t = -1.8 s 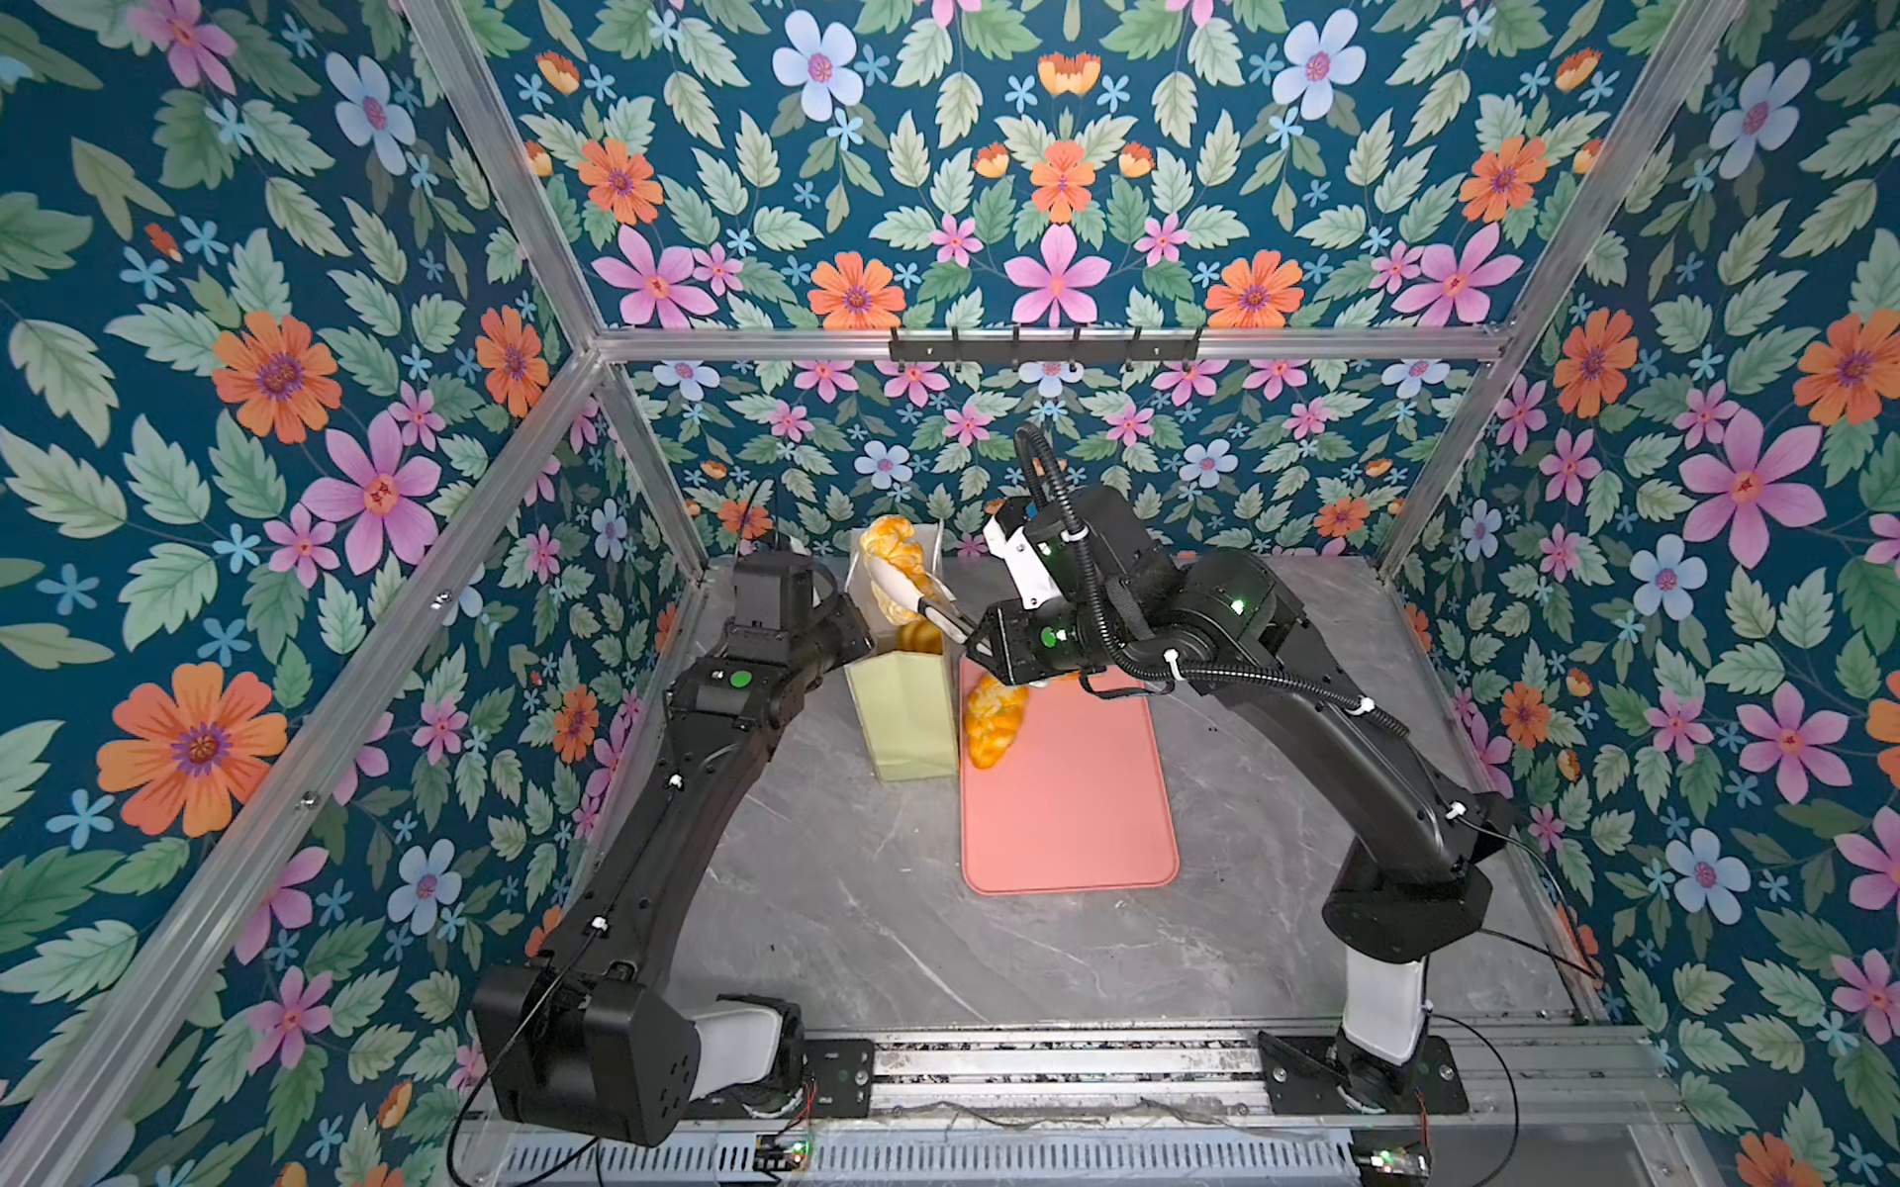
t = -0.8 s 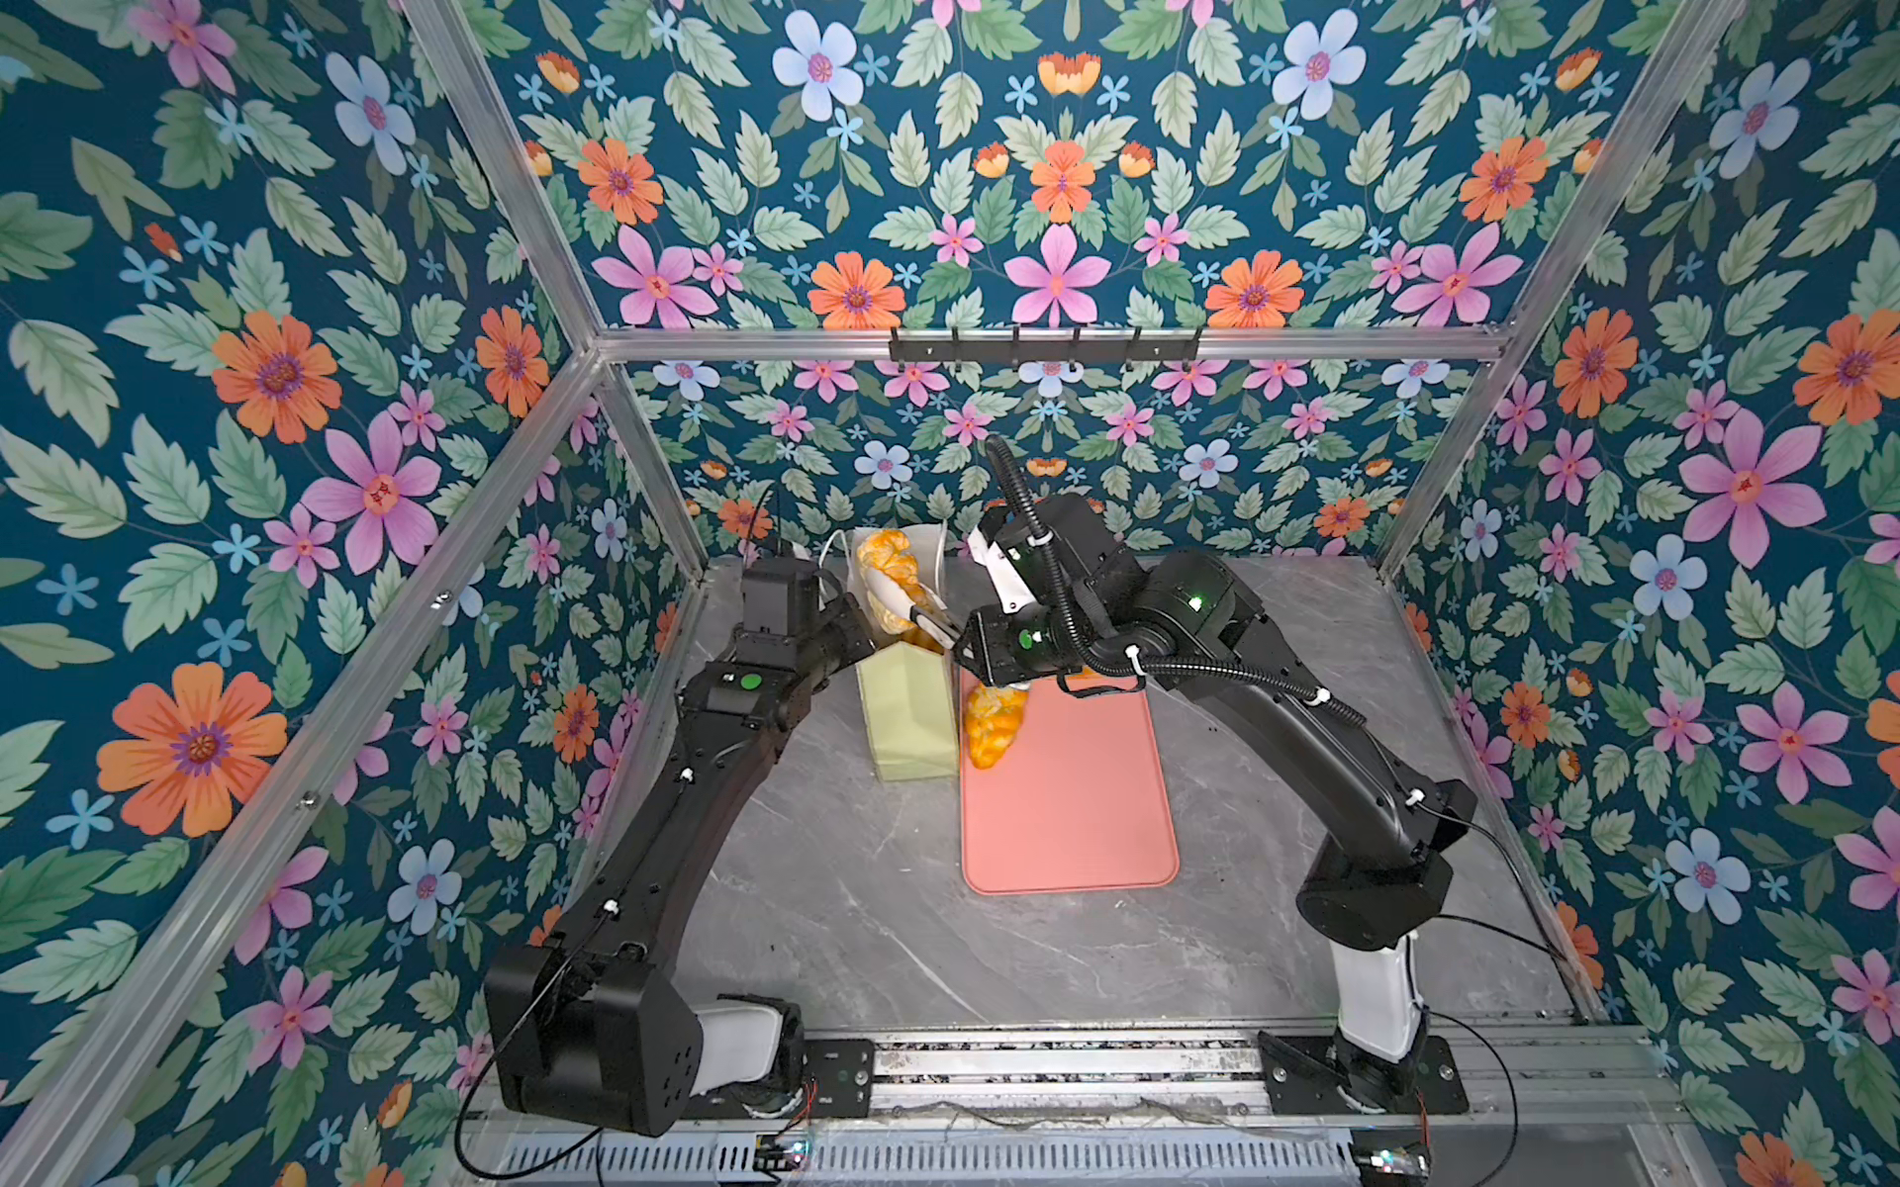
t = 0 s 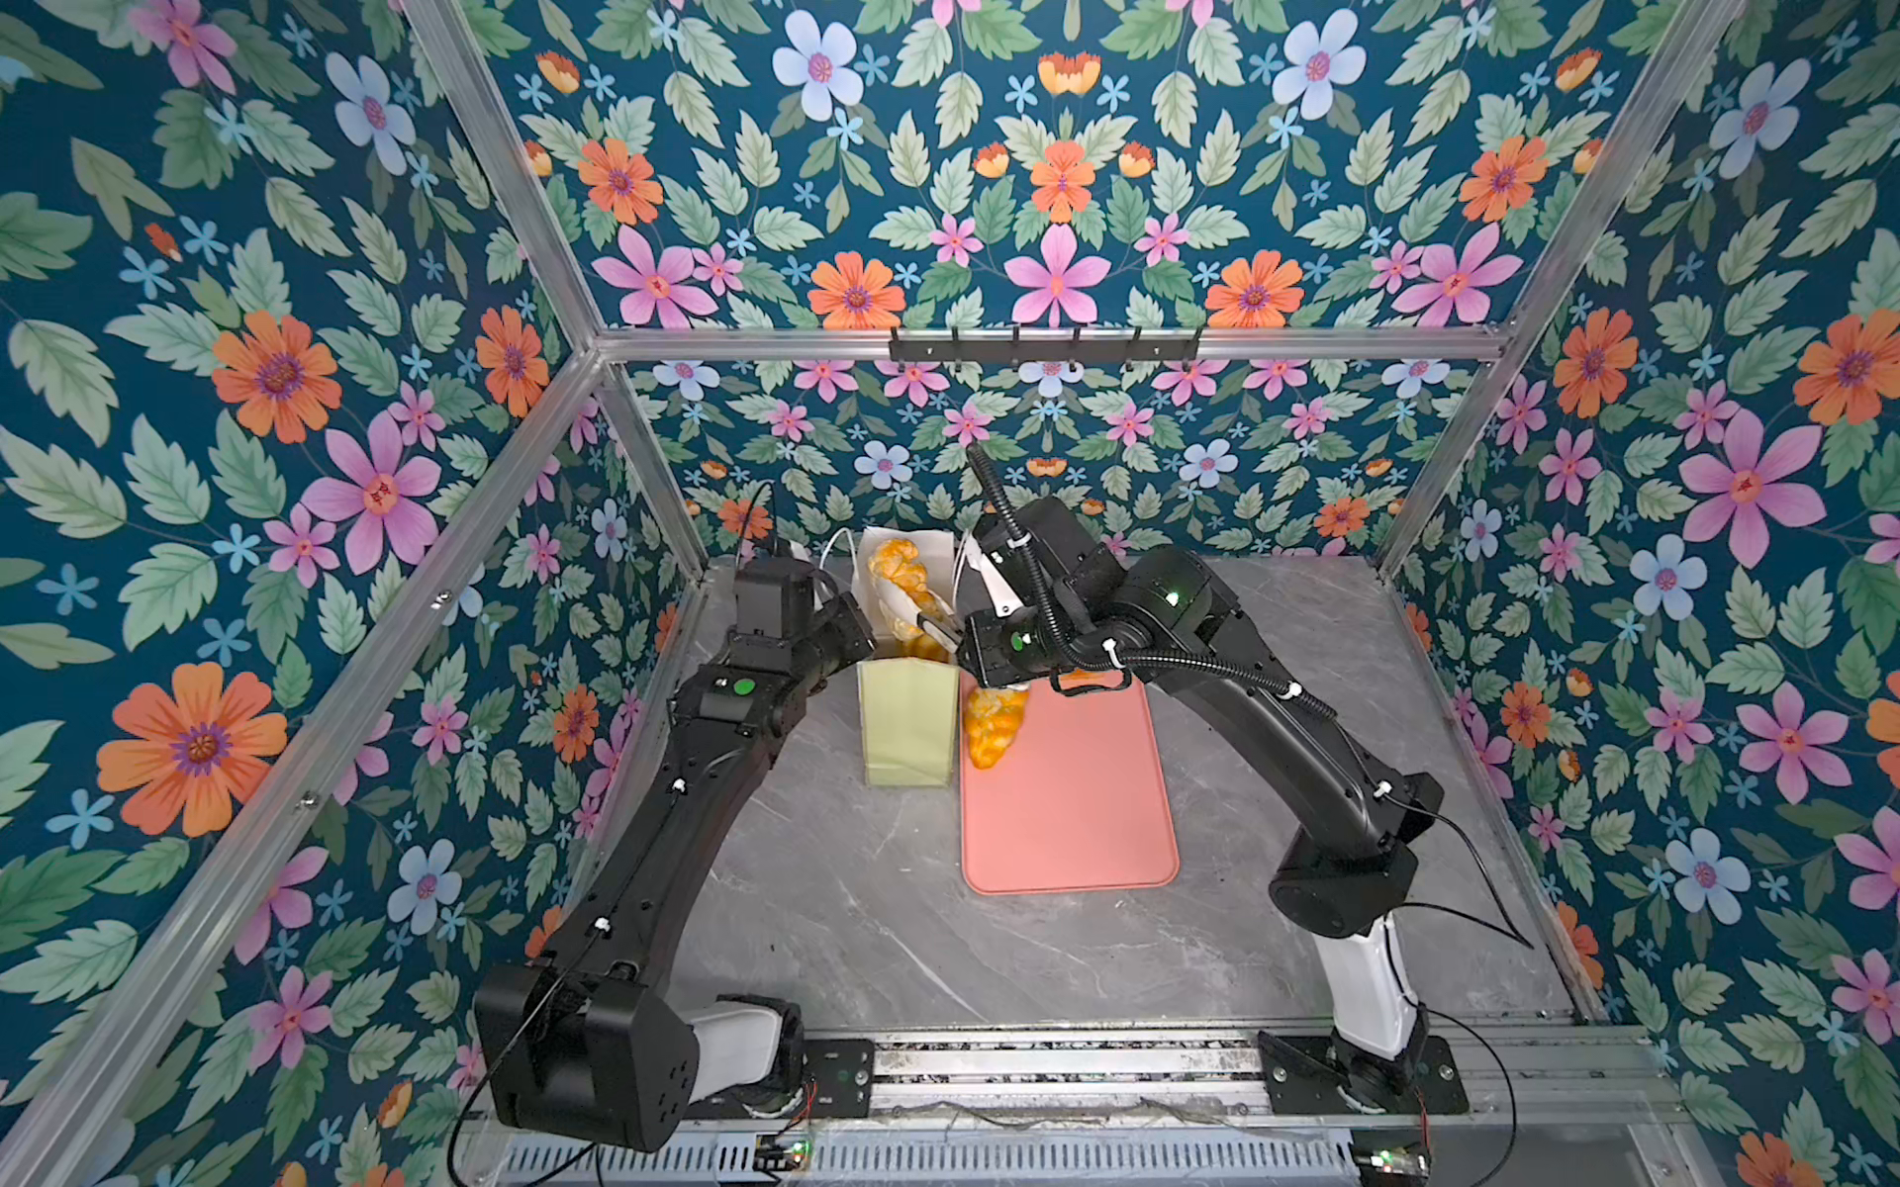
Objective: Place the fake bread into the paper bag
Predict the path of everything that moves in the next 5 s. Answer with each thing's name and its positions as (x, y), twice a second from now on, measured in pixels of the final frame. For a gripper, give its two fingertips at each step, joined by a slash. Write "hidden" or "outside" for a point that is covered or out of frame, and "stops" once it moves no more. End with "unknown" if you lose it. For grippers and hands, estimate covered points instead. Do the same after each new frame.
small fake croissant: (897, 570) (899, 588) (894, 596) (906, 617) (920, 638) stops
white-tipped metal tongs: (935, 623) (938, 632) (938, 638) (935, 638) (932, 623) (962, 599) (1110, 593) (1161, 647) (1146, 665) (1136, 668) (1133, 649)
right gripper: (956, 656)/(974, 638) (959, 665)/(977, 647) (956, 668)/(974, 650) (953, 668)/(977, 644) (959, 656)/(983, 632) (1009, 647)/(1030, 626) (1149, 635)/(1170, 617) (1196, 680)/(1217, 662) (1180, 691)/(1195, 671) (1168, 687)/(1179, 667) (1165, 663)/(1174, 644)

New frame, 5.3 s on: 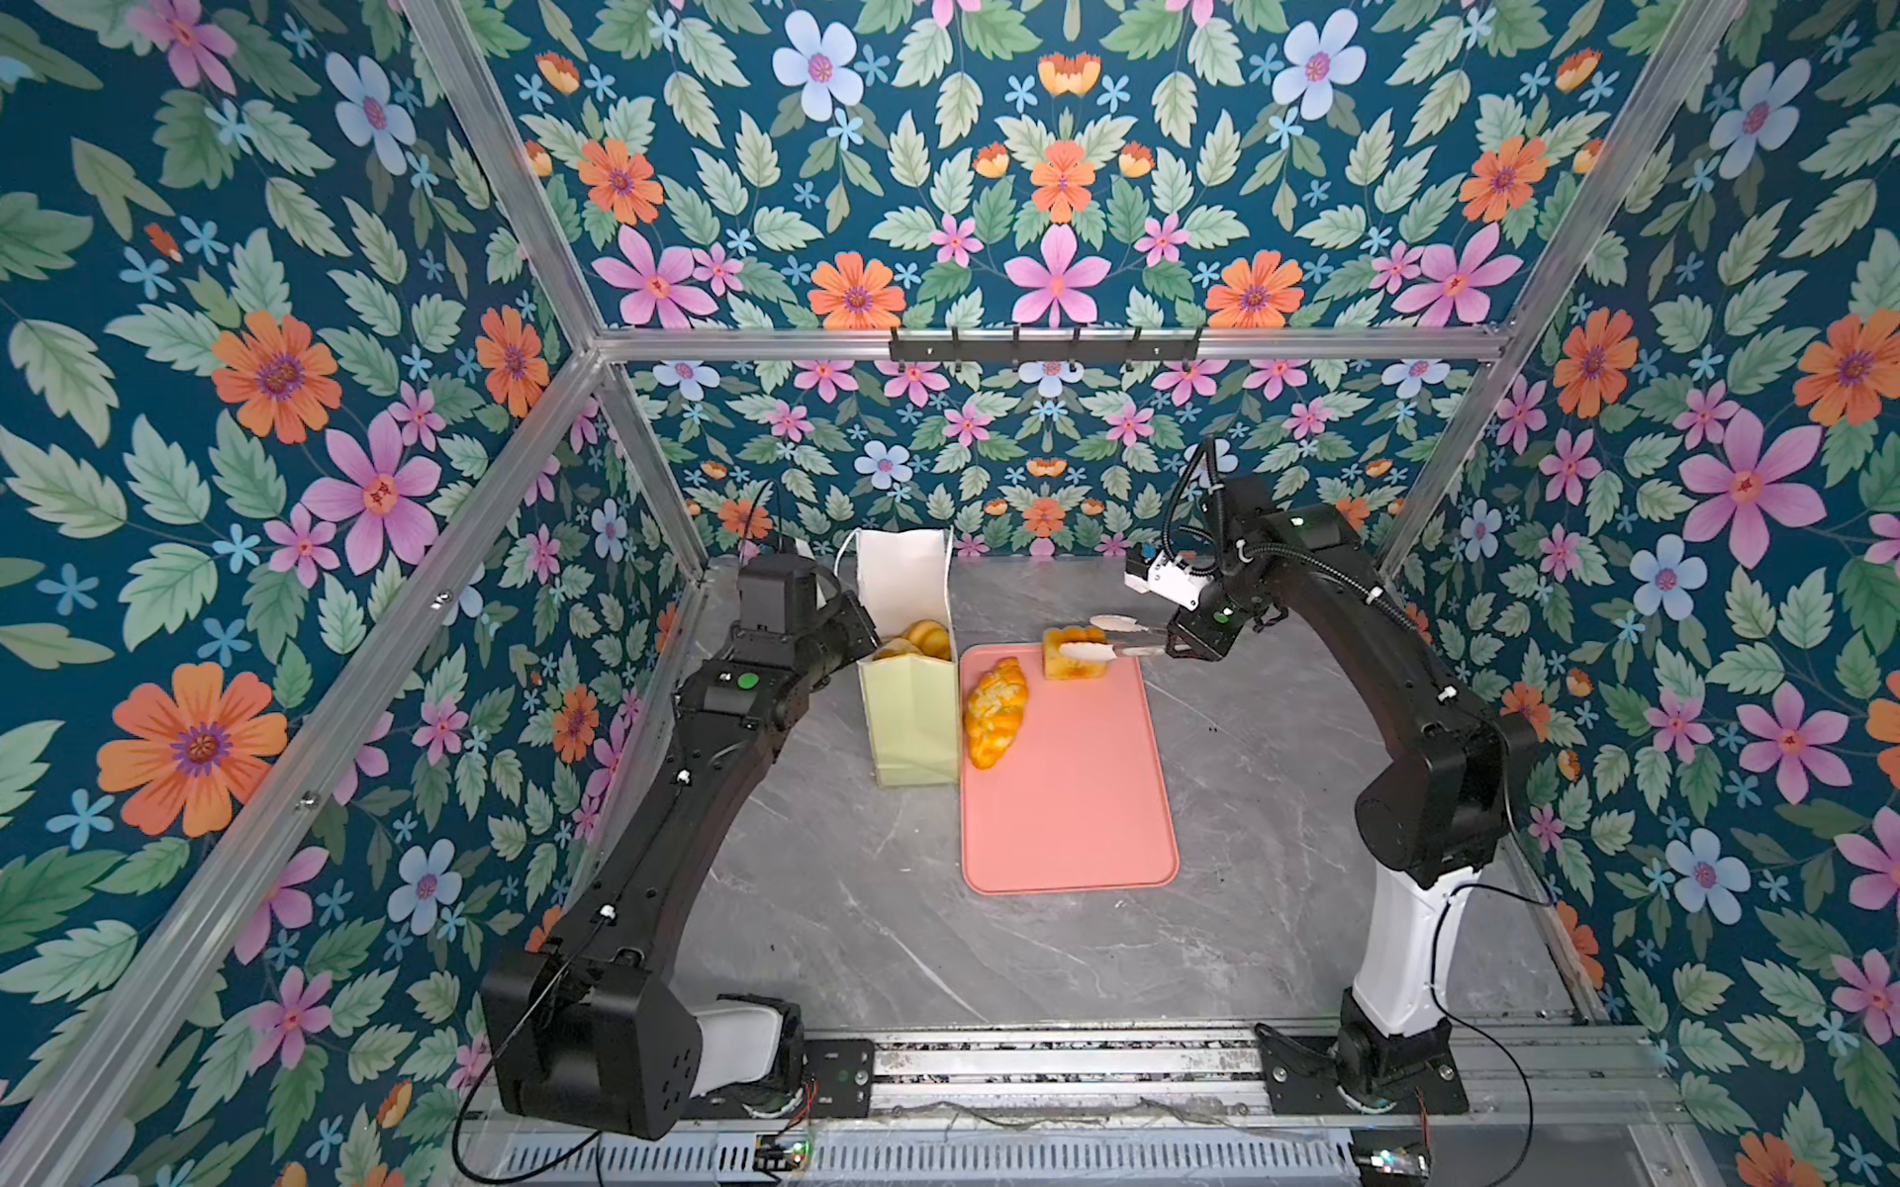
square fake bread: (1075, 653) (1075, 653) (1075, 653) (1075, 653) (1070, 655) (1064, 660) (1060, 664) (1059, 662) (1053, 654) (1033, 617) (1016, 599)
white-tipped metal tongs: (1131, 641) (1146, 635) (1140, 638) (1130, 638) (1124, 651) (1117, 662) (1111, 667) (1103, 664) (1095, 656) (1089, 626) (1074, 614)
right gripper: (1164, 653)/(1173, 632) (1176, 647)/(1184, 623) (1170, 650)/(1179, 629) (1162, 648)/(1171, 627) (1156, 660)/(1163, 641) (1149, 669)/(1153, 652) (1138, 672)/(1142, 654) (1123, 667)/(1129, 649) (1118, 658)/(1124, 643) (1125, 641)/(1134, 626) (1119, 640)/(1129, 623)

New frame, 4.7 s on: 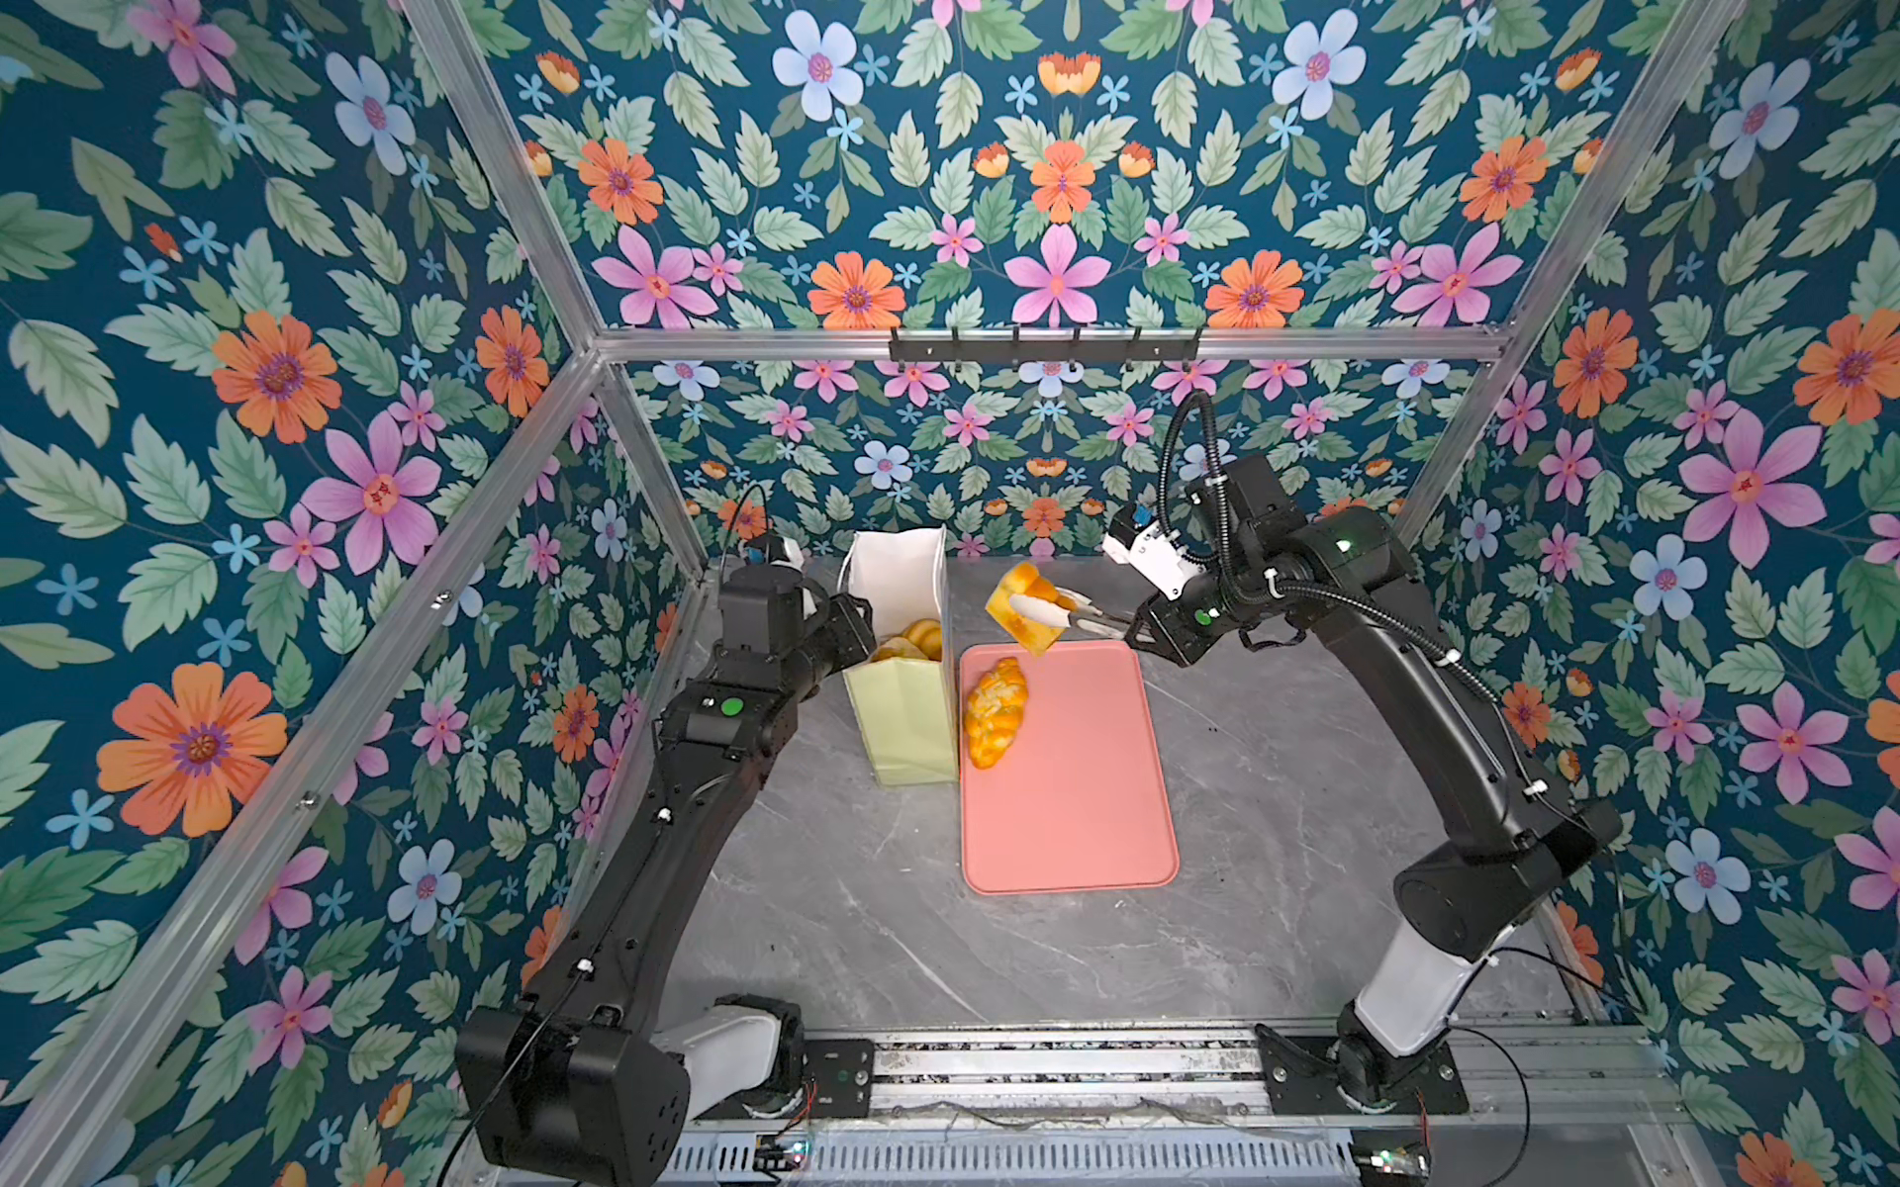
square fake bread: (1030, 608) (1003, 591) (947, 585) (919, 570) (902, 558) (902, 559) (906, 561) (908, 585) (908, 598) (912, 618) (916, 639)
white-tipped metal tongs: (1087, 617) (1063, 611) (1009, 608) (978, 597) (957, 589) (948, 592) (947, 596) (947, 611) stops
right gripper: (1128, 638)/(1137, 623) (1111, 642)/(1121, 623) (1069, 650)/(1084, 629) (1026, 637)/(1041, 618) (997, 629)/(1012, 611) (985, 631)/(1000, 614) (977, 632)/(992, 614) (974, 641)/(989, 623) stops

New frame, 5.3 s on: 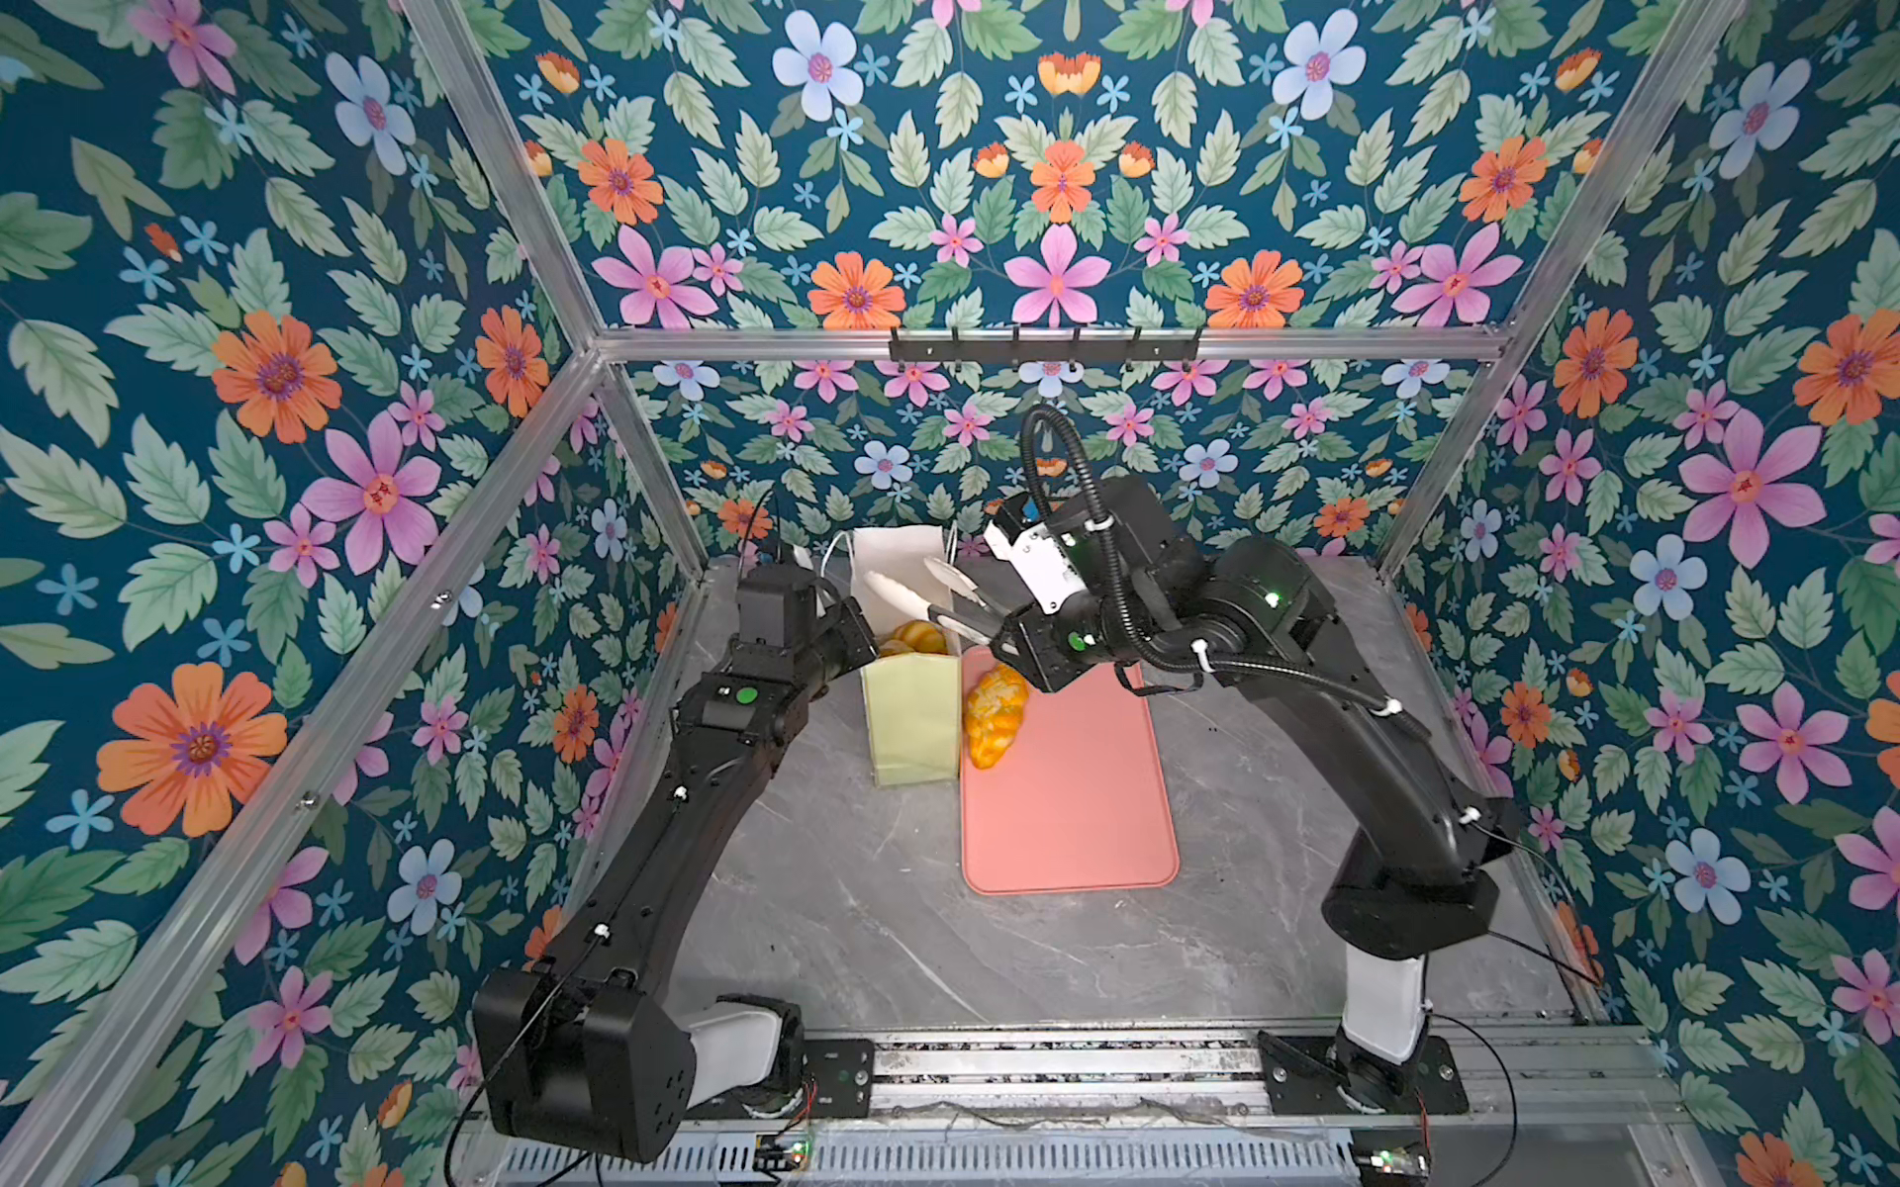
white-tipped metal tongs: (950, 608) (1030, 639) (1109, 670) (1092, 694) (1050, 717) (1026, 727) (1016, 727) (1026, 729) (1048, 732) stops
right gripper: (989, 650)/(1012, 629) (1066, 680)/(1089, 660) (1142, 709)/(1166, 691) (1118, 728)/(1140, 710) (1067, 745)/(1088, 727) (1036, 749)/(1058, 731) (1018, 750)/(1042, 730) (1027, 751)/(1050, 731) (1053, 751)/(1074, 732) (1061, 745)/(1082, 728) (1058, 735)/(1079, 717)

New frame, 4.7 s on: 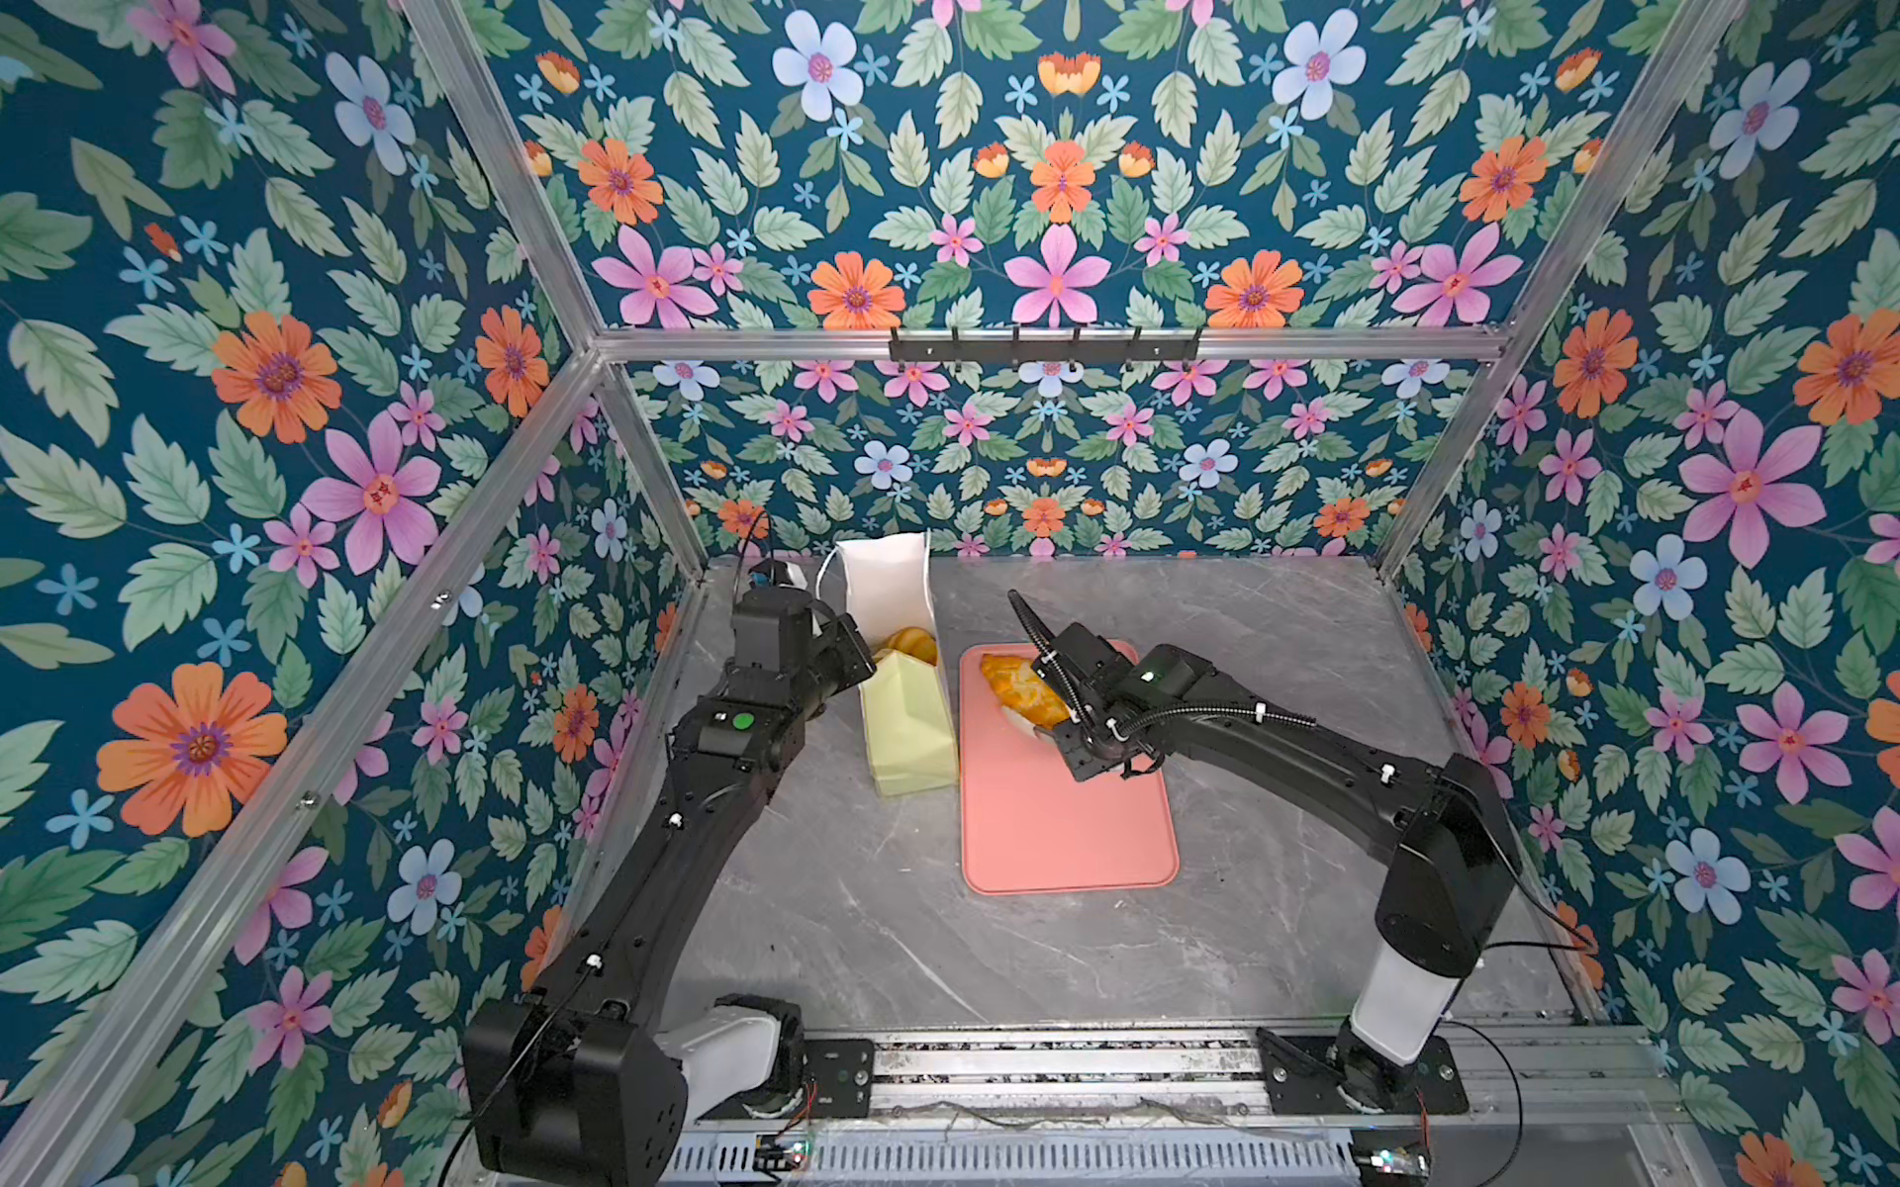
long braided fake bread: (1027, 694) (1024, 688) (1023, 688) (1021, 688) (1036, 625) (1008, 578) (952, 542) (896, 506) (892, 513) (896, 554) (901, 571)
white-tipped metal tongs: (1054, 727) (1051, 715) (1051, 714) (1051, 712) (1076, 666) (1059, 632) (1012, 608) (965, 584) (946, 586) (942, 616) (941, 627)
right gripper: (1060, 742)/(1081, 724) (1057, 730)/(1078, 712) (1057, 729)/(1076, 711) (1057, 727)/(1075, 709) (1099, 691)/(1117, 675) (1092, 667)/(1110, 652) (1052, 651)/(1070, 635) (1011, 635)/(1029, 618) (982, 632)/(1000, 617) (970, 658)/(987, 641) (968, 667)/(986, 649)

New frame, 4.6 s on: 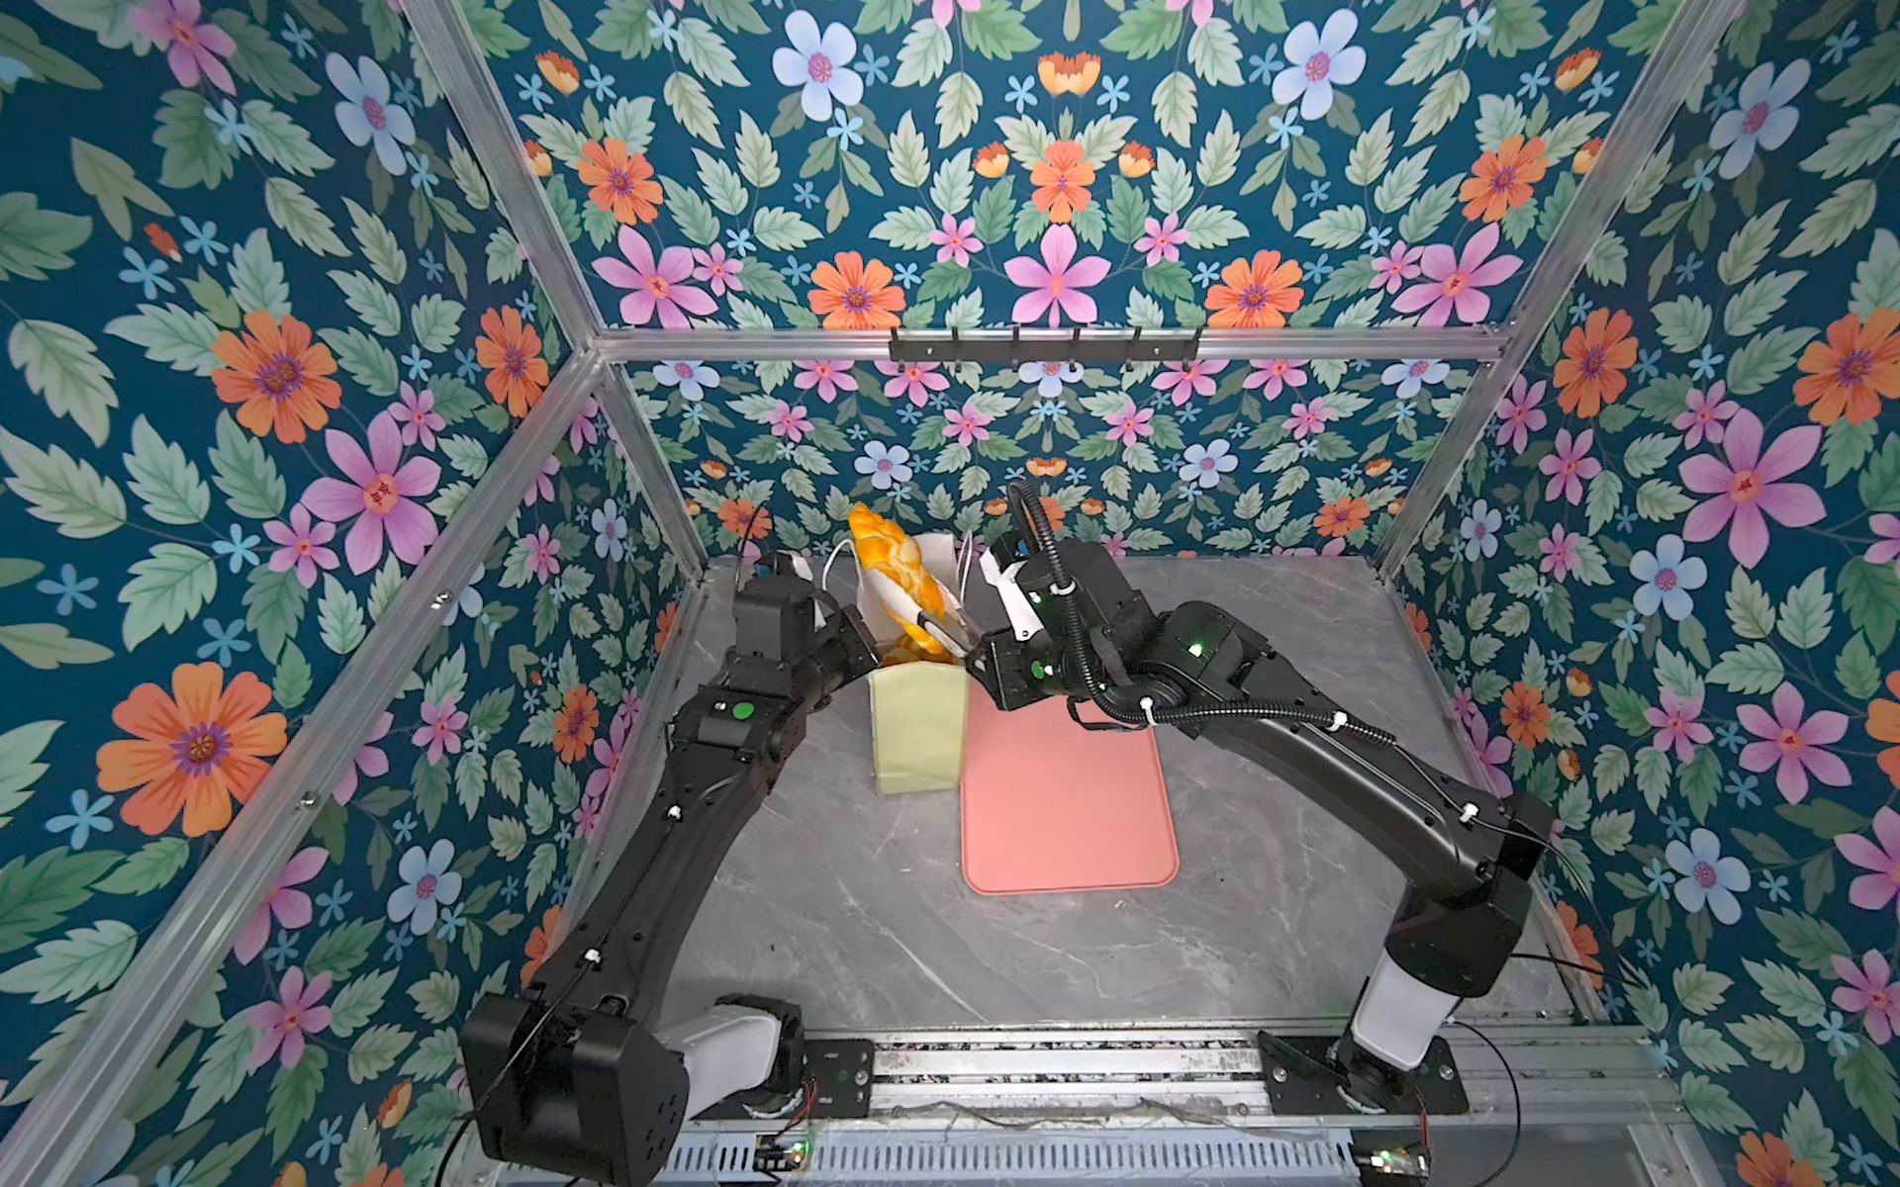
long braided fake bread: (897, 564) (902, 573) (906, 582) (911, 591) (931, 616) stops
white-tipped metal tongs: (941, 623) (941, 628) (941, 633) (941, 638) (937, 632) (947, 607) (999, 577) (1101, 573) (1202, 631) (1224, 687) (1215, 711)
left gripper: (867, 641)/(873, 638) (867, 642)/(873, 639) (867, 643)/(873, 640) (867, 644)/(873, 641) (865, 644)/(871, 641) (852, 634)/(873, 628) (827, 604)/(867, 594) (789, 583)/(841, 569) (724, 664)/(800, 640) (702, 746)/(785, 712) (697, 763)/(778, 725)
right gripper: (968, 665)/(986, 647) (968, 668)/(986, 650) (968, 671)/(986, 653) (968, 674)/(986, 656) (961, 669)/(986, 647) (981, 653)/(1009, 631) (1040, 629)/(1071, 610) (1130, 621)/(1162, 606) (1215, 667)/(1246, 655) (1226, 712)/(1254, 703) (1213, 737)/(1240, 730)

